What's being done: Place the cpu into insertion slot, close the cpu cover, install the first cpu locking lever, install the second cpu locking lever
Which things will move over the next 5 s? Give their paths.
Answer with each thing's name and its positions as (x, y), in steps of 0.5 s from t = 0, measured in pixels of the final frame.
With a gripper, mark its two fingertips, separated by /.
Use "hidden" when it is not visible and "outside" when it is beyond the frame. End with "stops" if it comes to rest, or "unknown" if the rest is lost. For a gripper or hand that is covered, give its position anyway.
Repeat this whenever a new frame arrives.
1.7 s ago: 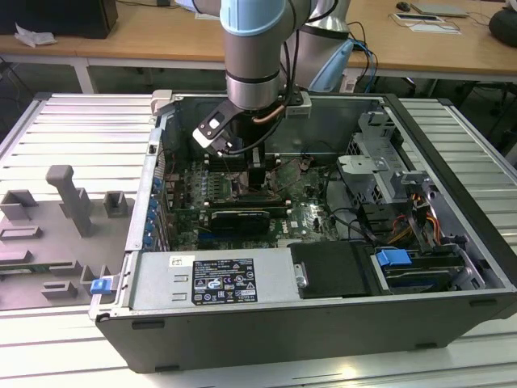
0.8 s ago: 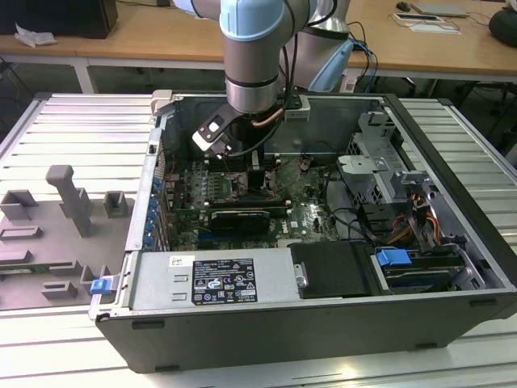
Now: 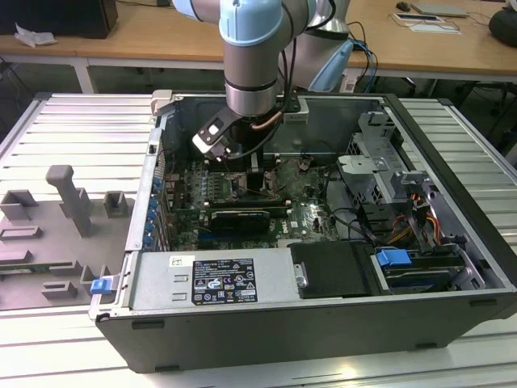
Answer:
gripper: (254, 196)/(252, 179) (254, 196)/(252, 180) (254, 196)/(252, 180) (254, 197)/(252, 178) (253, 196)/(251, 176) (244, 189)/(242, 169) (244, 183)/(242, 162) (239, 183)/(238, 162) (238, 183)/(237, 162) (242, 183)/(241, 162) (248, 182)/(247, 162)

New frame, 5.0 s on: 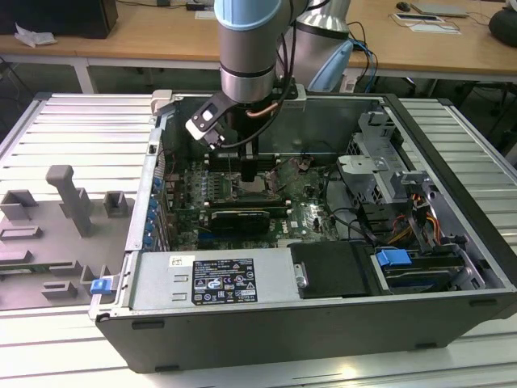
gripper: (248, 182)/(247, 162) (250, 182)/(248, 162) (250, 180)/(249, 167) (250, 176)/(250, 173) (250, 174)/(250, 174) (250, 174)/(250, 174) (250, 173)/(250, 173) (251, 167)/(251, 167) (251, 164)/(251, 164) (251, 166)/(251, 166) (258, 166)/(258, 166)

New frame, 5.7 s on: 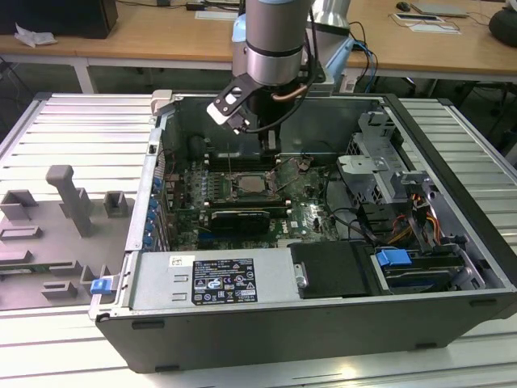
gripper: (265, 163)/(265, 163) (274, 163)/(274, 163) (279, 163)/(279, 163) (283, 164)/(283, 164) (289, 164)/(289, 164) (295, 164)/(295, 164) (300, 164)/(300, 163) (304, 164)/(304, 163) (308, 164)/(308, 164) (307, 169)/(307, 168) (303, 169)/(303, 169)

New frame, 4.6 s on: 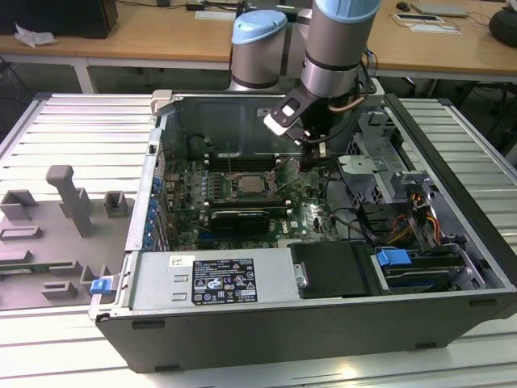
metal CPU socket cover: (284, 175) (282, 174) (278, 173) (271, 172) (263, 174) (257, 178) (253, 183) stops
gripper: (307, 169)/(307, 169) (303, 169)/(303, 169) (296, 169)/(296, 169) (288, 170)/(288, 169) (280, 170)/(280, 170) (271, 170)/(271, 170) (265, 170)/(265, 170) (262, 174)/(262, 173) (257, 178)/(257, 178) (253, 181)/(253, 180) (248, 182)/(248, 182)

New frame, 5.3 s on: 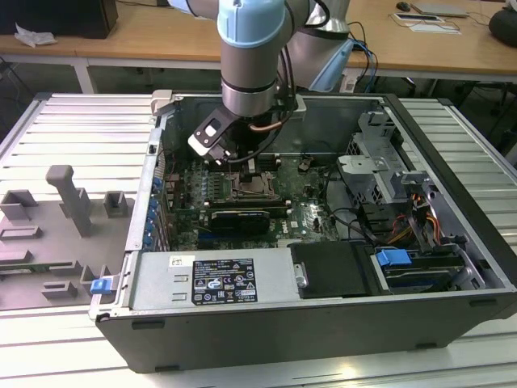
gripper: (246, 183)/(246, 182) (245, 186)/(245, 185) (245, 183)/(245, 182) (247, 182)/(247, 182) (249, 182)/(249, 182) (250, 182)/(249, 182) (250, 181)/(250, 181) (250, 178)/(250, 178) (251, 170)/(251, 170) (251, 166)/(251, 166) (249, 166)/(249, 166)

